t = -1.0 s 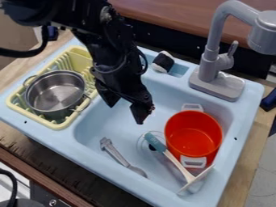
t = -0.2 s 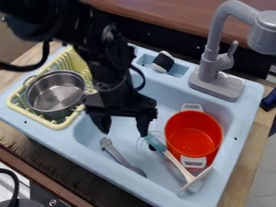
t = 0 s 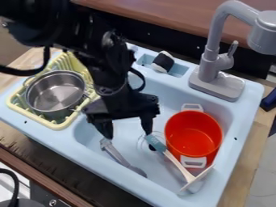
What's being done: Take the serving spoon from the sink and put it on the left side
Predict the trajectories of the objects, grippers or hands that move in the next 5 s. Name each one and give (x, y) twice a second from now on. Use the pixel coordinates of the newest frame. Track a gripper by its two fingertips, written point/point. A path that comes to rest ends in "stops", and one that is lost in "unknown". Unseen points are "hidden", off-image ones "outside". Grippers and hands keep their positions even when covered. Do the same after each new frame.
white serving spoon with teal handle: (178, 165) (178, 165) (178, 165) (178, 165) (178, 165) (179, 166) (178, 162) (173, 147) (168, 131) (152, 111) (129, 86)
black robot gripper: (110, 139)/(148, 134) (122, 142)/(156, 127) (122, 146)/(152, 127) (128, 150)/(156, 132) (135, 154)/(160, 137) (141, 155)/(159, 144) (144, 148)/(154, 141) (139, 132)/(150, 125) (134, 115)/(146, 109) (121, 95)/(133, 89) (103, 71)/(115, 66)

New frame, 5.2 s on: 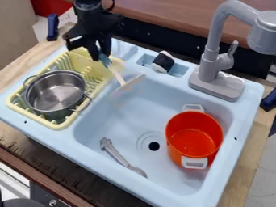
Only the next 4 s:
white serving spoon with teal handle: (119, 76) (109, 65) (100, 60) (96, 57) (93, 61) (91, 67) stops
black robot gripper: (96, 61)/(107, 56) (93, 48)/(104, 45) (89, 42)/(100, 40) (85, 39)/(96, 37) (79, 40)/(98, 37) (76, 44)/(103, 39) (85, 54)/(115, 49) (94, 64)/(127, 60) (103, 74)/(138, 70)

